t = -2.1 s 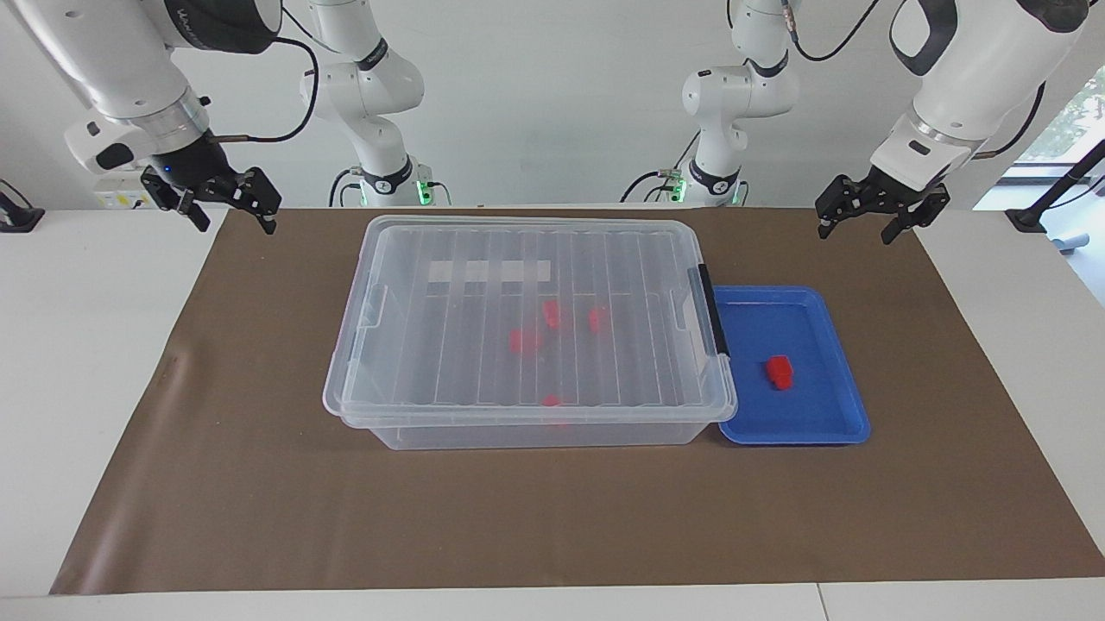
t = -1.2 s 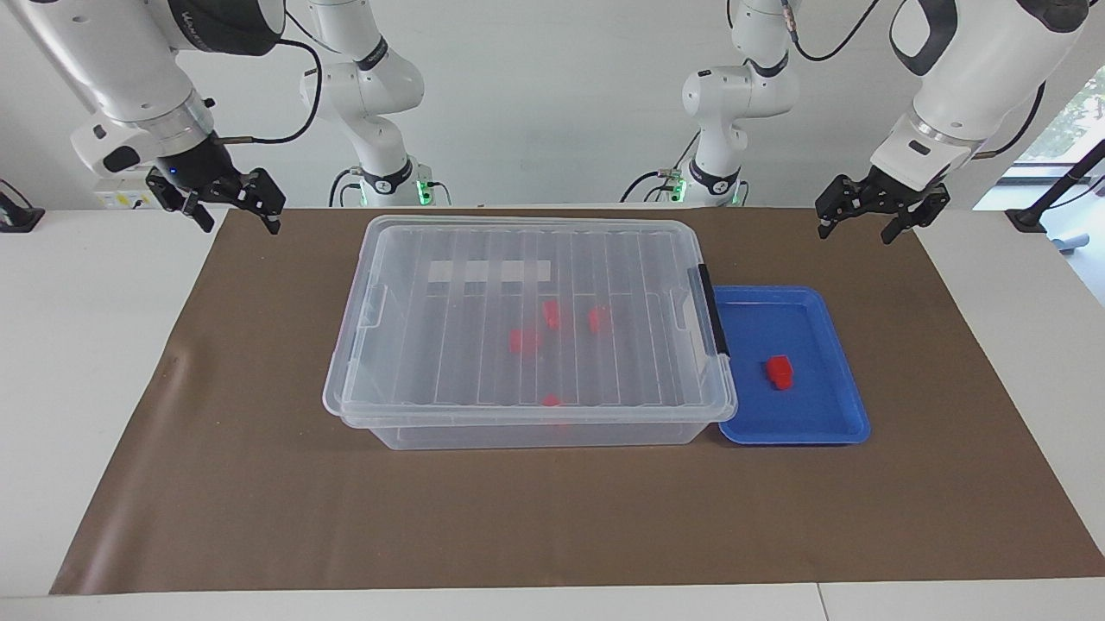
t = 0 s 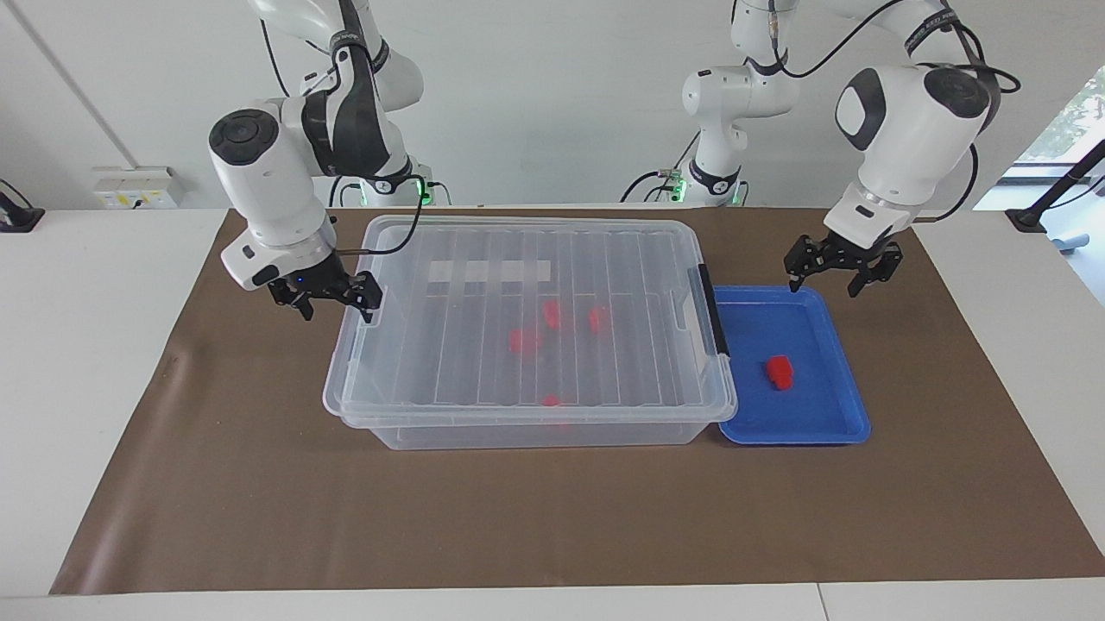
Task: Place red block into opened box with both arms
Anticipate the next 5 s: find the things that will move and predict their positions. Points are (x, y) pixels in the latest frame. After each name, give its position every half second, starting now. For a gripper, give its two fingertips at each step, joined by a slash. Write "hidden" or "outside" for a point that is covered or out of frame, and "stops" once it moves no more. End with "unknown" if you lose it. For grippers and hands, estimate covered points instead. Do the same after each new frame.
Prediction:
clear plastic lid: (530, 317) (523, 317) (499, 316) (464, 316) (434, 314) (411, 312) (394, 312) stops
red block: (779, 371) (779, 371) (779, 371) (779, 371) (781, 371) (786, 368) (795, 307) (685, 302) (638, 355) (632, 376) (632, 381)
robot's left gripper: (800, 287)/(855, 290) (771, 333)/(820, 336) (763, 357)/(810, 358) (762, 363)/(808, 363) (770, 368)/(793, 369) (778, 368)/(795, 368) (787, 300)/(807, 301) (675, 298)/(695, 297) (628, 355)/(646, 353) (624, 375)/(641, 373) (622, 379)/(645, 376)
robot's right gripper: (311, 316)/(366, 319) (306, 318)/(361, 321) (273, 324)/(328, 323) (237, 325)/(293, 321) (209, 322)/(265, 318) (186, 319)/(243, 313) (171, 315)/(228, 310) (167, 313)/(225, 308) (204, 278)/(266, 274) (226, 241)/(288, 240) (238, 242)/(300, 240)

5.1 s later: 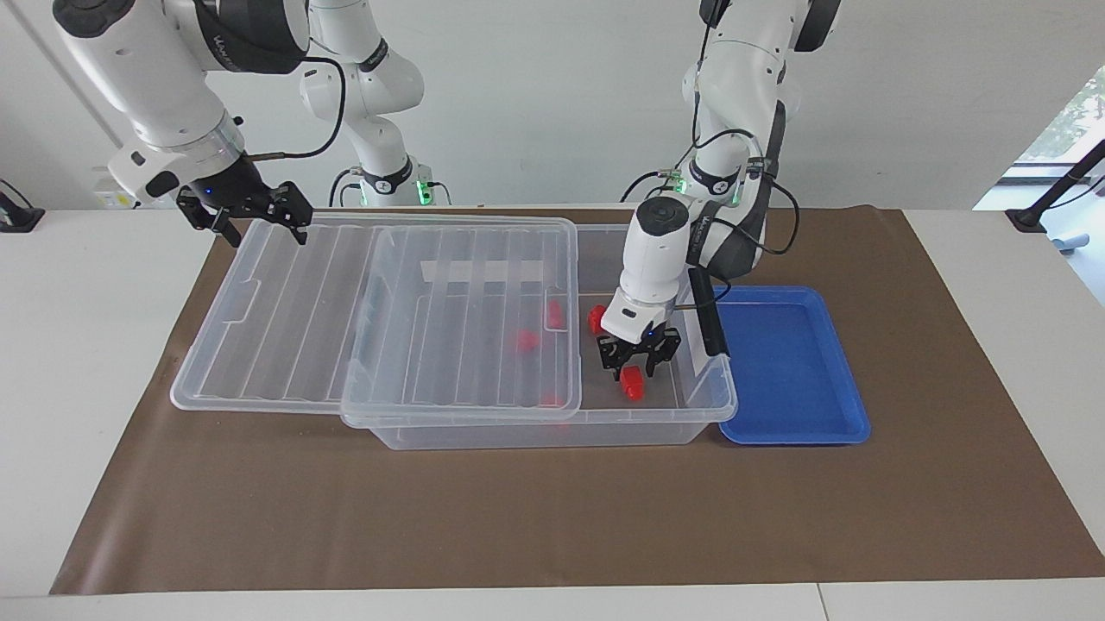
clear plastic lid: (392, 312) (392, 312) (392, 312) (392, 312) (392, 312) (404, 314) (429, 316) (467, 317) (501, 317) (517, 317) (524, 317)
robot's left gripper: (619, 379)/(648, 375) (632, 343)/(682, 334) (692, 294)/(746, 289) (771, 290)/(827, 287) (819, 261)/(878, 262) (822, 245)/(881, 248) stops
robot's right gripper: (239, 242)/(301, 240) (220, 247)/(280, 246) (176, 278)/(189, 276) (154, 303)/(155, 303) (180, 317)/(180, 317) (208, 321)/(209, 321) (243, 327)/(243, 327) (280, 330)/(281, 330) (313, 330)/(314, 330) (329, 329)/(330, 329) (335, 329)/(336, 329)

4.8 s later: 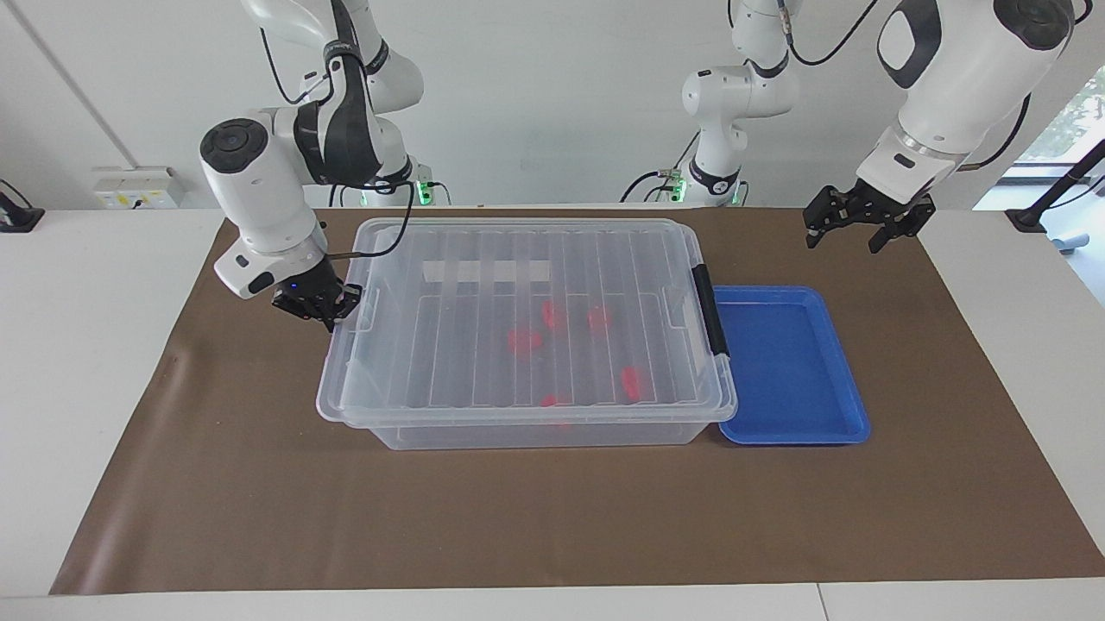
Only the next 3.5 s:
robot's right gripper: (334, 329)/(335, 329) (336, 328)/(337, 328) (342, 328)/(343, 328) (315, 309)/(332, 309) (247, 268)/(305, 271) (225, 247)/(283, 252) stops

